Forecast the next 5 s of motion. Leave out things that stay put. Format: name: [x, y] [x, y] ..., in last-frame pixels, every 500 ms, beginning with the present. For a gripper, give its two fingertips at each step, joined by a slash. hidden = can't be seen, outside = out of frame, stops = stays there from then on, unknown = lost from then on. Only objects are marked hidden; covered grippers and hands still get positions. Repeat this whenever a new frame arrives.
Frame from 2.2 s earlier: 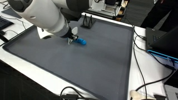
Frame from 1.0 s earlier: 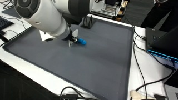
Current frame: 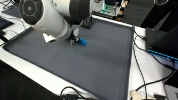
white dough scraper: [75, 37] [75, 36] [75, 35] [76, 33] [76, 32] [74, 29] [72, 29] [70, 32] [70, 34] [70, 35] [71, 36]
gripper: [74, 39]/[74, 39] [74, 38]/[74, 38] [74, 37]/[75, 37] [75, 35]/[76, 36] [75, 34]/[75, 35] [73, 32]/[73, 32] [70, 31]/[71, 31] [69, 34]/[70, 34] [69, 36]/[69, 37] [69, 37]/[70, 38] [70, 38]/[70, 38]

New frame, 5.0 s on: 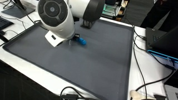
white dough scraper: [71, 36] [71, 36] [71, 36] [71, 35] [71, 33] [71, 32] [71, 32] [71, 32] [71, 33] [71, 32] [71, 29]
gripper: [70, 38]/[70, 38] [70, 38]/[70, 38] [70, 38]/[70, 38] [70, 38]/[70, 38] [70, 35]/[71, 35] [70, 34]/[71, 34] [71, 35]/[71, 35] [70, 35]/[71, 35] [70, 36]/[71, 36] [71, 35]/[71, 35] [71, 33]/[72, 33]

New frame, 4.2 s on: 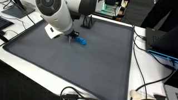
white dough scraper: [71, 33] [71, 31] [71, 28] [71, 25] [76, 19] [82, 14] [85, 13] [86, 12] [84, 14] [85, 16] [85, 17]
gripper: [71, 36]/[71, 36] [71, 35]/[72, 35] [71, 32]/[71, 32] [70, 28]/[70, 28] [74, 21]/[74, 22] [81, 17]/[81, 17] [85, 16]/[85, 16] [85, 16]/[85, 16] [82, 17]/[82, 17] [84, 20]/[84, 20] [84, 19]/[84, 20]

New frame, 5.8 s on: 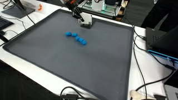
white dough scraper: [85, 19] [85, 19] [84, 20] [84, 21] [84, 21] [84, 21] [84, 21] [82, 21] stops
gripper: [84, 21]/[84, 21] [84, 22]/[83, 22] [83, 22]/[83, 23] [83, 23]/[83, 23] [83, 23]/[83, 23] [83, 23]/[83, 23] [84, 23]/[82, 24] [82, 20]/[79, 24] [82, 22]/[80, 23] [82, 20]/[79, 23] [80, 20]/[78, 21]

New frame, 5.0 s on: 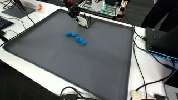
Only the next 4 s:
gripper: [80, 20]/[78, 21] [80, 19]/[79, 20] [81, 17]/[79, 20] [80, 12]/[78, 18] [76, 2]/[77, 7] outside outside outside unknown

